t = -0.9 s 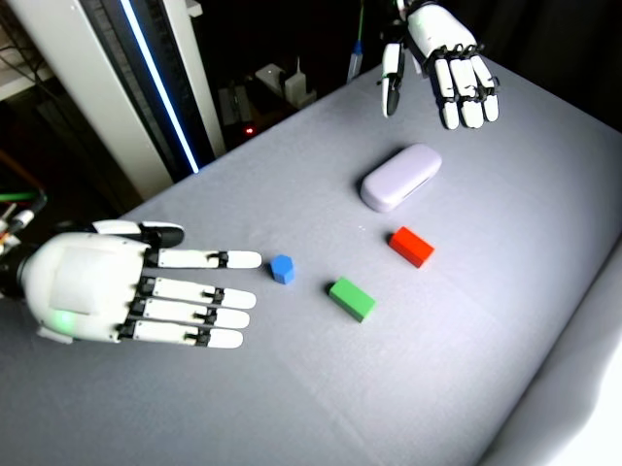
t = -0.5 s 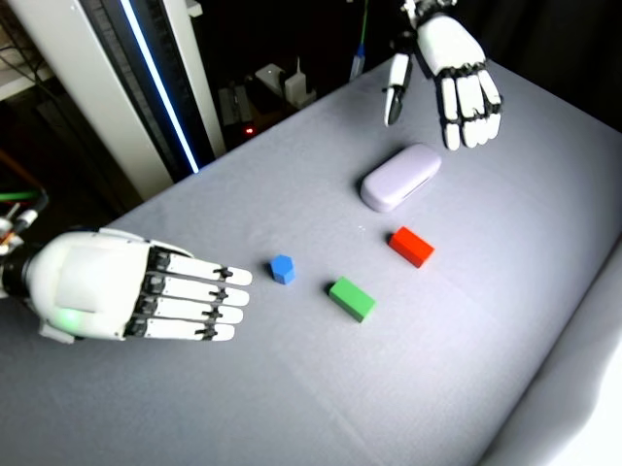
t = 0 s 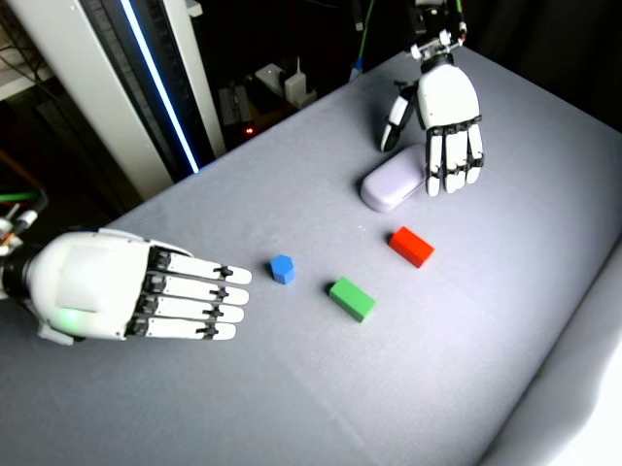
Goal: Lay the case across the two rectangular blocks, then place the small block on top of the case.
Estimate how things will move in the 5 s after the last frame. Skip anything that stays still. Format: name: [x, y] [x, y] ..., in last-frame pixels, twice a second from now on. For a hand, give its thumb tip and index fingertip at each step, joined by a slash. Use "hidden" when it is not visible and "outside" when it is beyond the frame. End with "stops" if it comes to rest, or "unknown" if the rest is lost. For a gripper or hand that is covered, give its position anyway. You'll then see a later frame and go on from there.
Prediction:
lavender glasses case: [400, 178] [395, 173] [400, 172] [390, 216] [388, 251] [385, 261] [381, 265] [378, 269] stops
left robot hand: [191, 256]/[249, 277] [191, 256]/[249, 278] [192, 255]/[250, 276] [193, 257]/[250, 278] [196, 257]/[252, 276] [199, 259]/[256, 275] [203, 260]/[259, 273] [207, 262]/[263, 272] [225, 264]/[279, 272] [247, 266]/[298, 272] [263, 267]/[309, 271]
right robot hand: [385, 149]/[432, 194] [391, 155]/[424, 187] [399, 153]/[440, 188] [391, 194]/[435, 235] [386, 227]/[429, 270] [386, 214]/[437, 252] [387, 191]/[447, 222] [388, 168]/[457, 191] [390, 148]/[462, 160] [391, 128]/[465, 128] [392, 117]/[467, 110]

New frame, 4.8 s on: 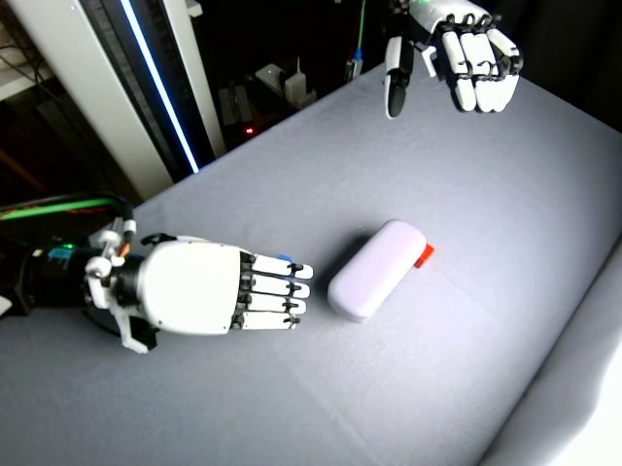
left robot hand: [260, 267]/[310, 272] [266, 268]/[306, 271] [272, 269]/[303, 270] [273, 267]/[294, 267] [269, 258]/[293, 257] [292, 252]/[317, 251] [321, 248]/[348, 245] [350, 243]/[379, 240] [379, 256]/[403, 252] [379, 262]/[402, 258] [378, 259]/[407, 253]
right robot hand: [392, 116]/[467, 109] [392, 117]/[466, 111] [393, 117]/[465, 113] [391, 120]/[462, 118] [391, 121]/[459, 122] [391, 122]/[457, 123] [390, 122]/[456, 124] [389, 122]/[455, 125] [383, 127]/[448, 133] stops

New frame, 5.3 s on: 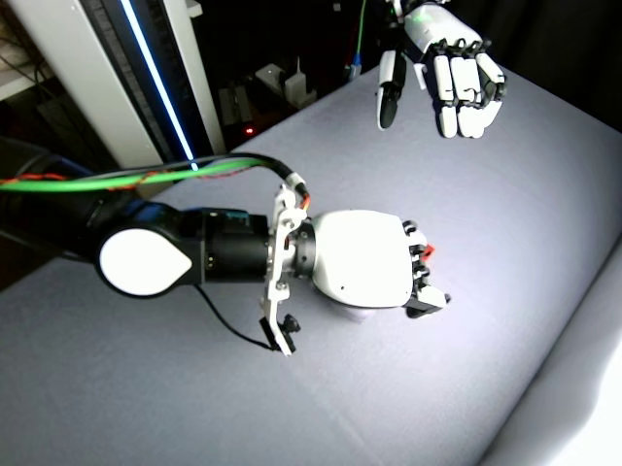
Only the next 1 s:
left robot hand: [378, 257]/[410, 250] [381, 250]/[441, 233] [385, 243]/[471, 217]

